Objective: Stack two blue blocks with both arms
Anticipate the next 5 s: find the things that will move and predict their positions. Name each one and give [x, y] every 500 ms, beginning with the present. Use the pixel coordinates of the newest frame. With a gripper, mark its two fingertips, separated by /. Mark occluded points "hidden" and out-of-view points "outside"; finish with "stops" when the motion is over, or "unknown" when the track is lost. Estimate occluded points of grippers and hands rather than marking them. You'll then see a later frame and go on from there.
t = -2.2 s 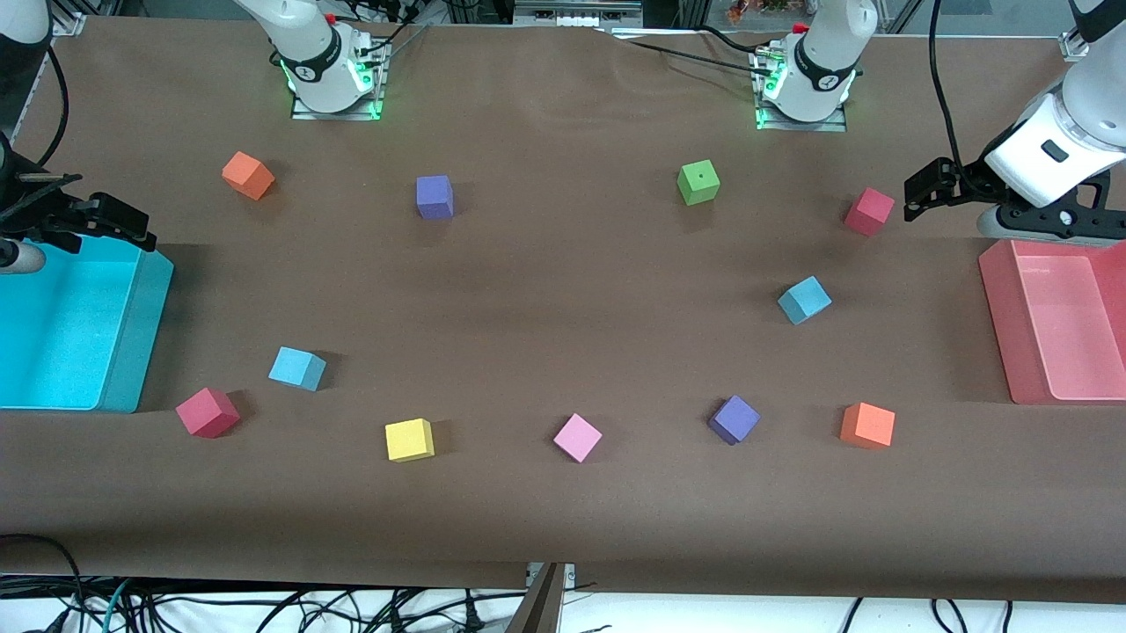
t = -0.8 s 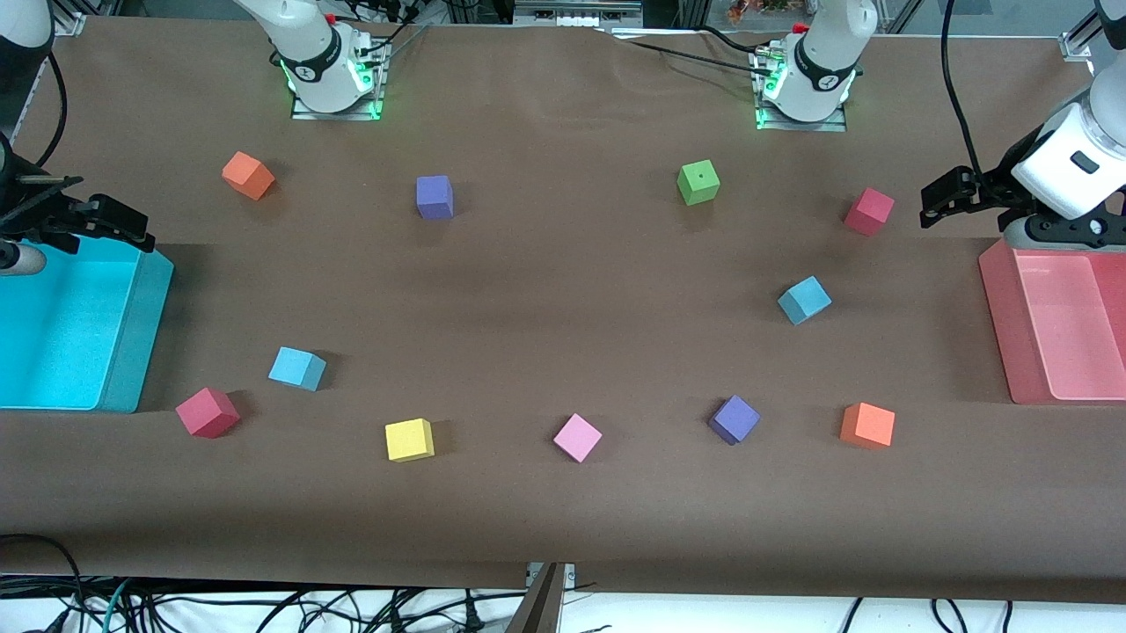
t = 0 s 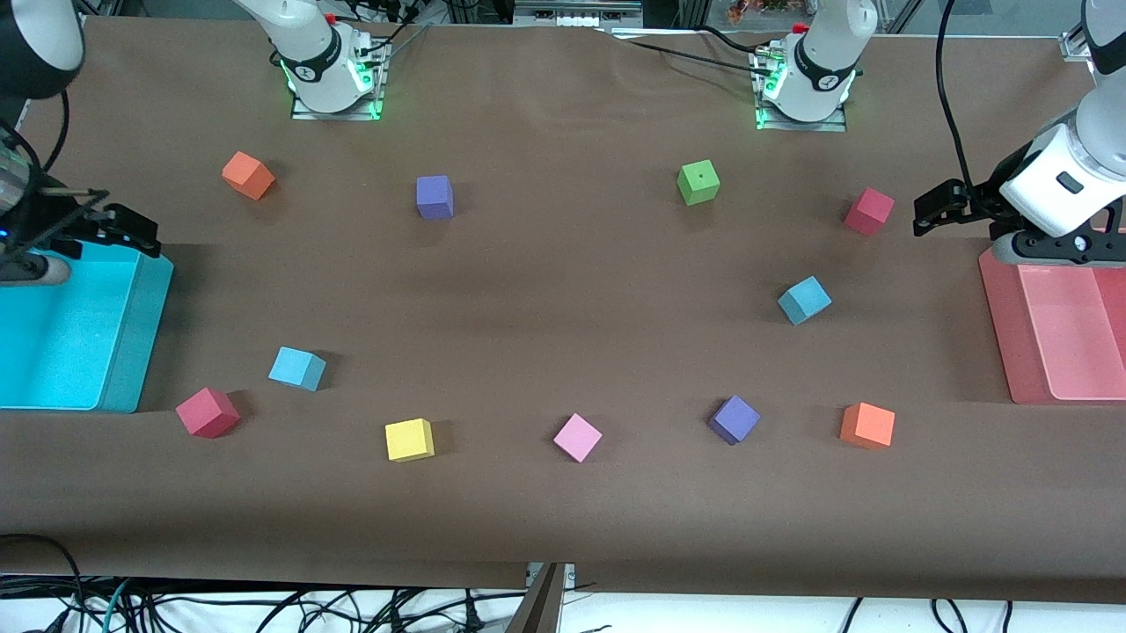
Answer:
light blue block: [297, 369] [297, 369] [297, 369] [297, 369] [297, 369] [297, 369] [346, 368] [443, 347] [550, 316] [582, 302] [582, 301]
robot's left gripper: [917, 229]/[988, 232] [908, 235]/[977, 238] [894, 244]/[961, 247] [889, 248]/[955, 251] [887, 250]/[952, 253] [886, 251]/[951, 254] [879, 247]/[944, 251] stops
robot's right gripper: [85, 254]/[156, 252] [127, 277]/[193, 277] [210, 324]/[267, 328] [250, 359]/[300, 363] [261, 363]/[307, 368] [273, 362]/[314, 369] [301, 372]/[331, 375] [438, 339]/[472, 342] [537, 313]/[568, 316] [567, 299]/[597, 301] [566, 296]/[600, 299]

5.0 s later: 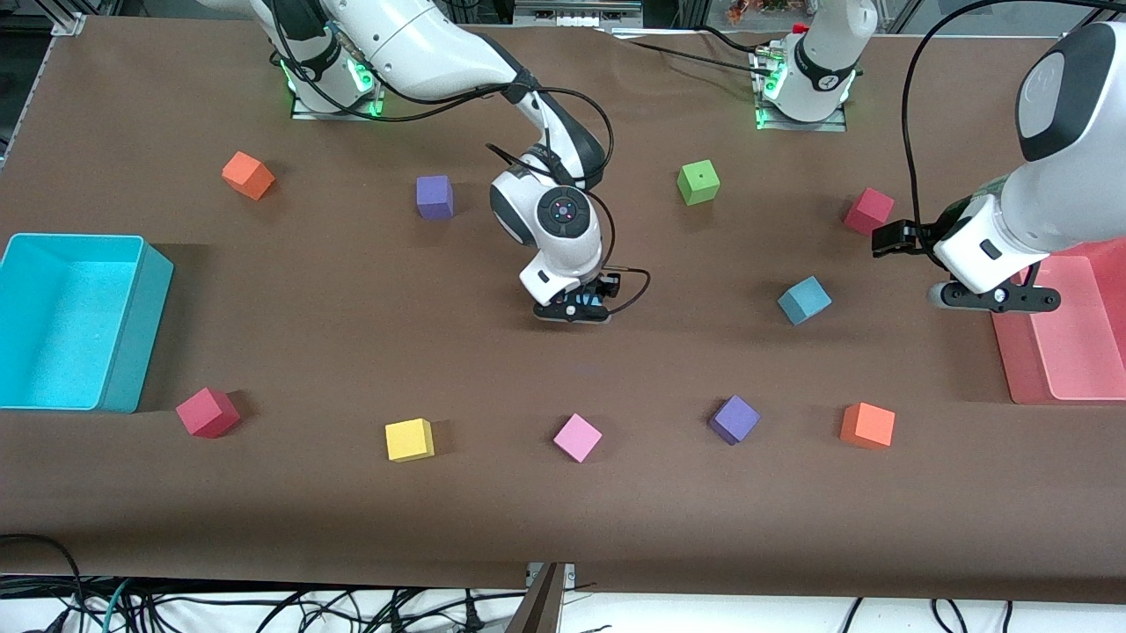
robot's left gripper: [877, 250]/[941, 254] [876, 249]/[939, 253] [875, 249]/[937, 251] [890, 257]/[949, 245] [850, 286]/[900, 268] [813, 306]/[854, 286] [785, 318]/[823, 298] [786, 319]/[822, 299] [788, 320]/[825, 300] [785, 314]/[822, 294] [775, 307]/[807, 290]
robot's right gripper: [567, 297]/[599, 299] [558, 306]/[605, 306] [509, 351]/[554, 327] [497, 367]/[532, 329] [504, 351]/[538, 312] [494, 361]/[506, 312] [514, 352]/[517, 304] [534, 349]/[532, 302] [542, 343]/[540, 297] [552, 337]/[551, 292] [555, 336]/[555, 292]

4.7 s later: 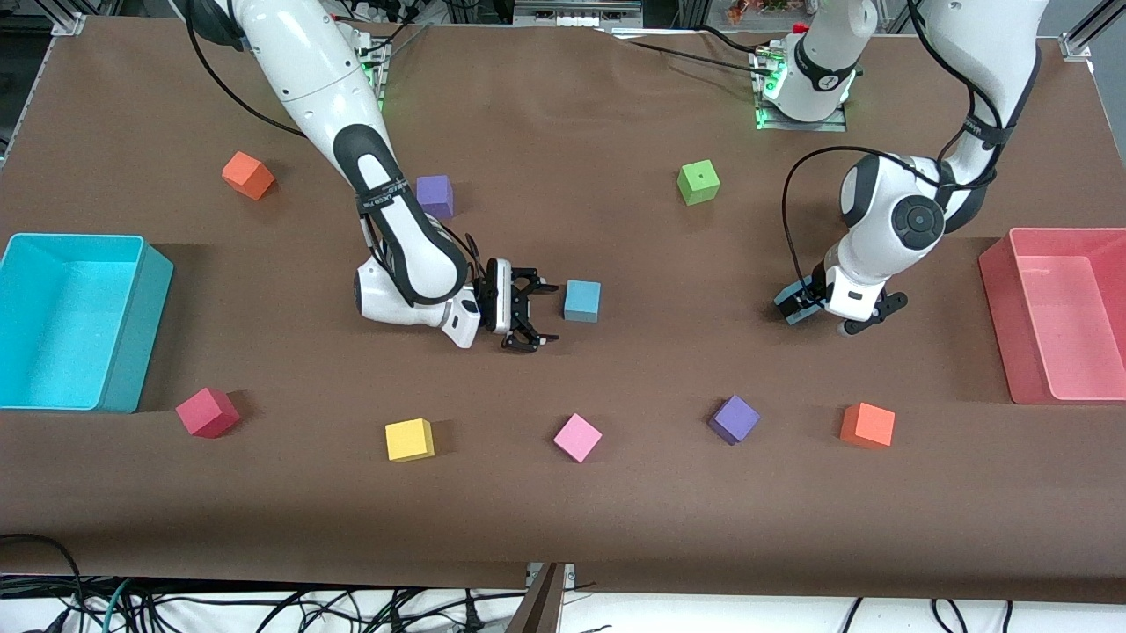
light blue block: [800, 301] [803, 302] [785, 293] [701, 278] hidden hidden hidden hidden hidden hidden [586, 292]
robot's left gripper: [784, 312]/[820, 292] [779, 305]/[802, 292] [783, 297]/[810, 281] [682, 266]/[707, 246] [607, 279]/[635, 264] [583, 280]/[614, 275] [565, 280]/[595, 278] [563, 283]/[593, 282] [567, 288]/[600, 288] [561, 290]/[608, 289] [555, 291]/[607, 290]

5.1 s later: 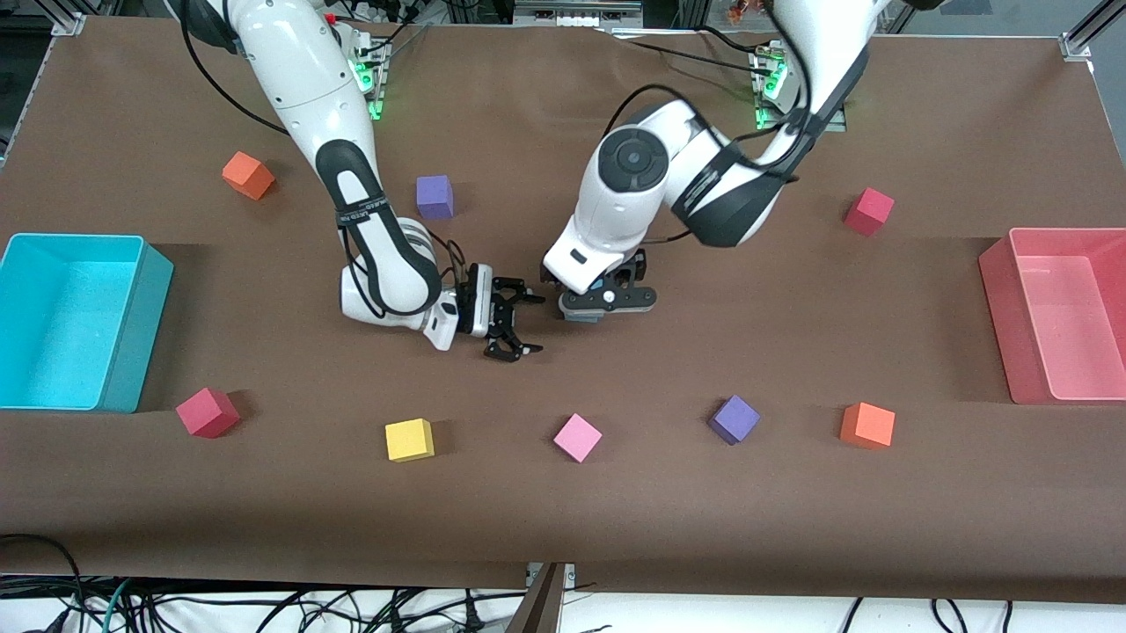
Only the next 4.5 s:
robot's left gripper: [559, 285]/[613, 283] [649, 270]/[711, 265] [769, 247]/[841, 255] [940, 230]/[1024, 235] [948, 229]/[1027, 232] [921, 239]/[993, 244] [922, 238]/[989, 244] [927, 238]/[1000, 243] stops
robot's right gripper: [541, 347]/[543, 303] [499, 380]/[500, 332] [447, 411]/[467, 362] [424, 398]/[461, 360] [259, 384]/[305, 349] [153, 362]/[211, 339] [137, 292]/[203, 279] [126, 253]/[193, 245] [107, 255]/[175, 247] [108, 250]/[174, 251]

